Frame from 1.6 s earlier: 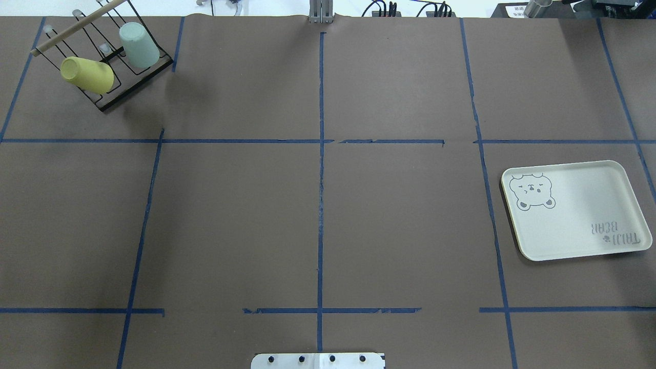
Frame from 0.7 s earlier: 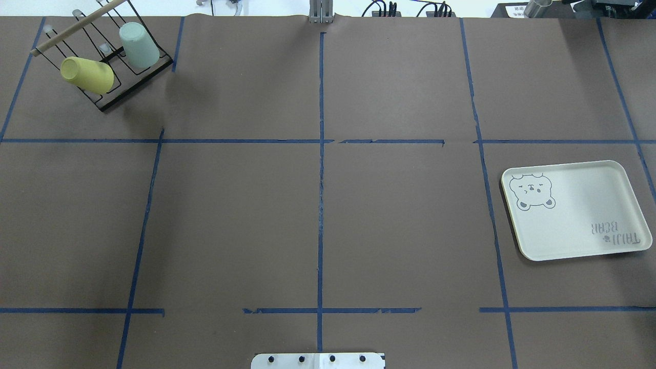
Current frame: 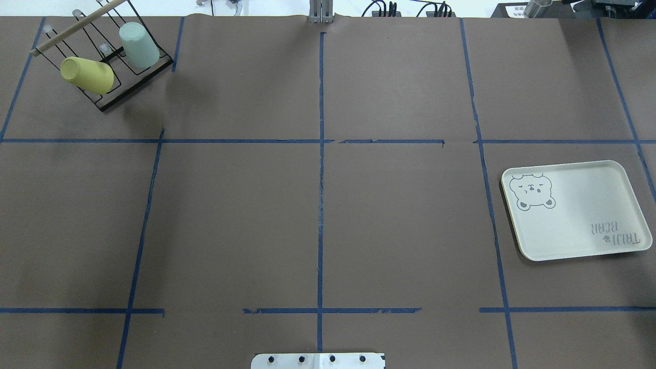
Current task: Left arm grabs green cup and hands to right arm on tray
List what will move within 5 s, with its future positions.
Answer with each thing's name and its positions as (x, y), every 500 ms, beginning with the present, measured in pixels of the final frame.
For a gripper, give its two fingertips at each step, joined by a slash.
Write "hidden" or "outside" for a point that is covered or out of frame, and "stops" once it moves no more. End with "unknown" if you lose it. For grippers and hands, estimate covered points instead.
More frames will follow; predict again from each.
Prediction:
robot's left gripper: outside outside (22, 83)/(63, 85) (78, 31)/(120, 34) (102, 3)/(143, 7) (112, 21)/(150, 25) (117, 34)/(155, 38) (119, 35)/(155, 39) (120, 33)/(155, 38) (120, 35)/(154, 39) (123, 36)/(149, 40)

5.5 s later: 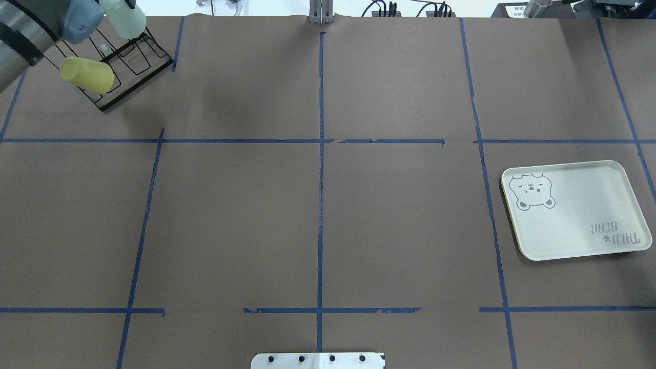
pale green cup: (124, 15) (143, 19) (235, 94) (271, 124) (304, 153) (335, 181) (336, 205) (338, 214) stops
robot's left gripper: (106, 4)/(133, 6) (117, 3)/(146, 0) (217, 91)/(242, 79) (298, 141)/(316, 118) (316, 159)/(323, 129) (322, 198)/(323, 166) (324, 222)/(323, 188) (326, 229)/(326, 196) stops
robot's right gripper: outside (637, 181)/outside (535, 164)/(566, 155) (452, 153)/(482, 156) (424, 151)/(443, 169) (398, 171)/(399, 196) (384, 175)/(381, 201) (374, 180)/(372, 206) (362, 193)/(361, 216) (351, 204)/(352, 211) (351, 201)/(351, 202)

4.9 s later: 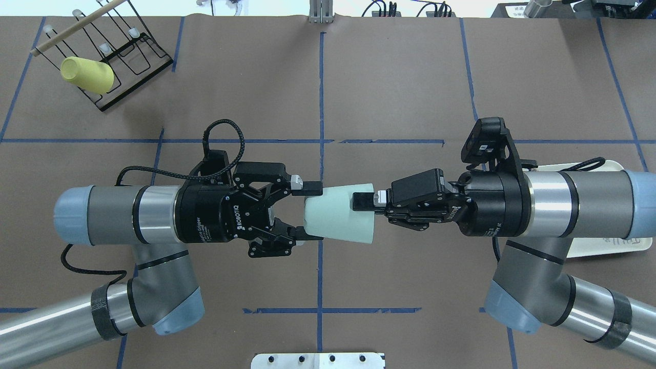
pale green cup: (339, 213) (351, 210) (416, 220) (507, 187) (571, 164) (593, 177) (597, 190) (592, 197) (587, 201) stops
robot's left gripper: (328, 229)/(328, 194) (319, 228)/(316, 178) (288, 189)/(283, 142) (227, 167)/(239, 141) (142, 152)/(164, 136) (86, 152)/(113, 145) (64, 150)/(92, 144) (60, 146)/(88, 140) (59, 144)/(87, 138) (39, 147)/(69, 143) outside/(2, 137)
robot's right gripper: (351, 202)/(351, 203) (356, 197)/(356, 198) (426, 209)/(426, 210) (515, 176)/(515, 177) (575, 153)/(576, 154) (590, 171)/(591, 171) (582, 190)/(584, 190) (578, 199)/(580, 199) (575, 199)/(582, 198) (595, 168)/(630, 169) outside

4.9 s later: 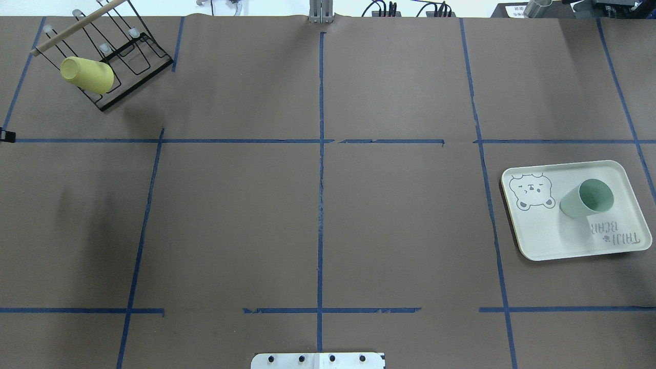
robot's left gripper: outside/(15, 137) outside outside outside outside outside outside outside outside stops

